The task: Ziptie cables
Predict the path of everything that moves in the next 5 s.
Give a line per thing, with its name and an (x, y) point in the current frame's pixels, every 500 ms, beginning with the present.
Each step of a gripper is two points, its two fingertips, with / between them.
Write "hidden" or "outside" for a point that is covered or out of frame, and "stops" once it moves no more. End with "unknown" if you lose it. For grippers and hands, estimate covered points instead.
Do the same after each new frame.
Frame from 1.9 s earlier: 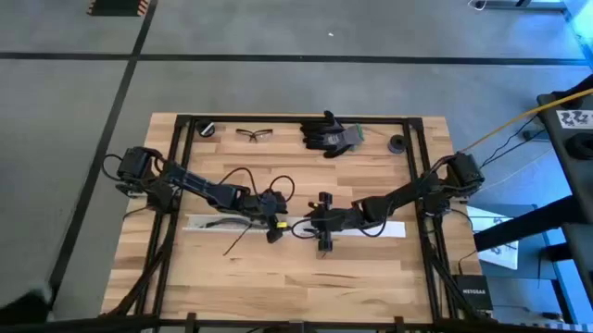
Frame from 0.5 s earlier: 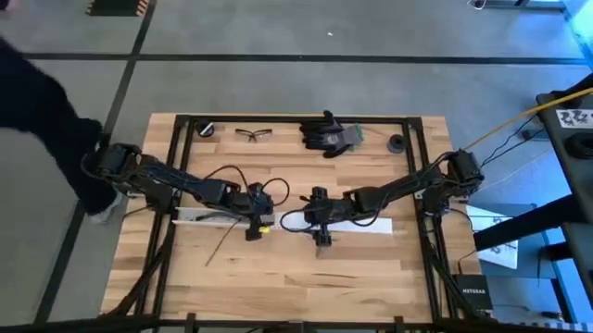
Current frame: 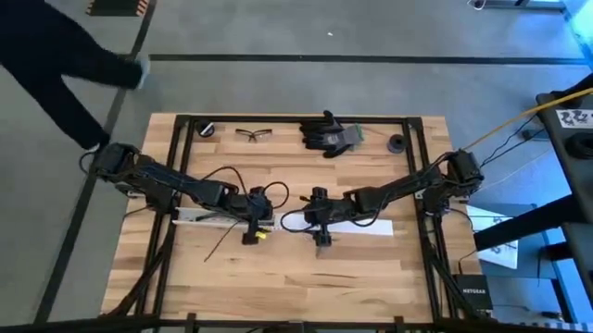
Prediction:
right gripper: (302, 230)/(300, 198) (300, 231)/(299, 199) (296, 232)/(296, 200) (294, 232)/(294, 201) (294, 233)/(293, 202) (292, 232)/(291, 202) (289, 231)/(288, 200) (285, 231)/(281, 201) stops

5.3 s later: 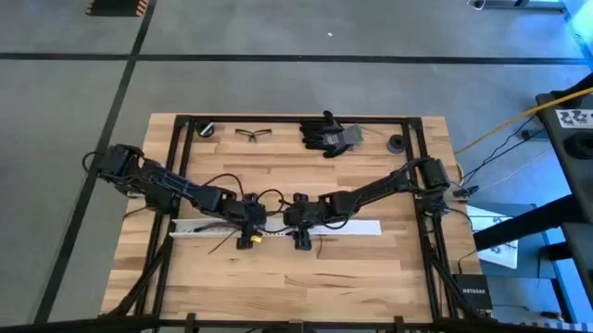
black zip tie: (233, 233) (234, 232) (237, 232) (237, 234) (235, 241) (235, 247) (235, 246) (228, 259) (222, 259) (225, 252) (229, 245)
left gripper: (262, 235)/(264, 219) (264, 235)/(266, 220) (265, 234)/(267, 223) (266, 234)/(266, 228) (265, 233)/(265, 229) (264, 234)/(264, 231) (266, 237)/(266, 233) (261, 238)/(261, 234) (251, 235)/(251, 231) (255, 235)/(255, 227) (259, 234)/(259, 224)

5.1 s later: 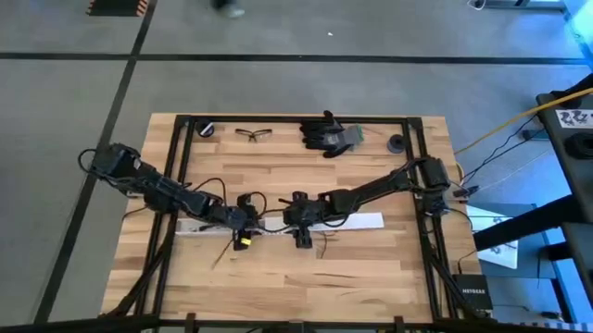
white slotted cable tray: (280, 224) (278, 225) (276, 227) (274, 228) (274, 228) (274, 228) (274, 228) (274, 228) (274, 231) (274, 235) (271, 236)
right gripper: (284, 232)/(279, 200) (280, 233)/(275, 201) (276, 234)/(271, 201) (273, 234)/(268, 201) (270, 235)/(267, 201) (269, 237)/(267, 200) (270, 241)/(268, 198) (277, 241)/(271, 201) (278, 242)/(271, 208) (276, 242)/(271, 212) (274, 242)/(269, 213)

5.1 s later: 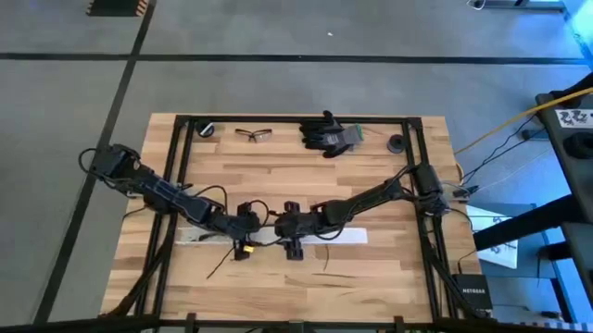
black zip tie: (229, 253) (230, 255) (229, 257) (229, 257) (234, 250) (237, 250) (238, 251) (240, 252) (238, 255) (240, 254) (242, 250)
left gripper: (261, 244)/(261, 229) (263, 244)/(265, 227) (265, 243)/(265, 227) (264, 243)/(264, 226) (268, 237)/(267, 218) (262, 236)/(261, 217) (254, 238)/(253, 219) (245, 239)/(244, 220) (241, 242)/(241, 223) (243, 242)/(243, 224) (248, 242)/(248, 224)
right gripper: (273, 242)/(269, 213) (275, 243)/(270, 215) (275, 244)/(270, 215) (277, 246)/(268, 216) (285, 239)/(277, 210) stops

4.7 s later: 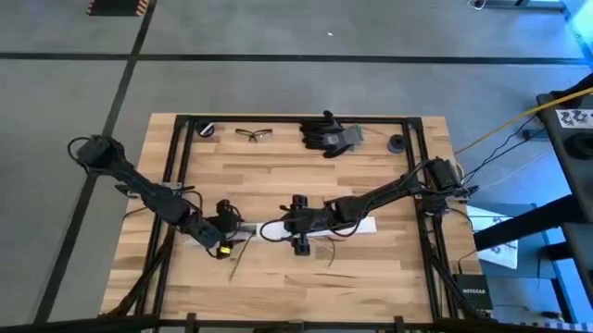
black zip tie: (242, 253) (243, 248) (244, 245) (245, 242) (246, 240) (244, 240) (242, 240) (241, 240) (239, 243) stops
right gripper: (282, 239)/(280, 207) (282, 239)/(280, 207) (280, 239)/(278, 208) (278, 239)/(277, 209) (276, 240)/(274, 209) (272, 242)/(270, 211) (268, 243)/(266, 213) (266, 241)/(264, 211) (267, 240)/(265, 210) (267, 240)/(265, 210) (264, 244)/(263, 213)

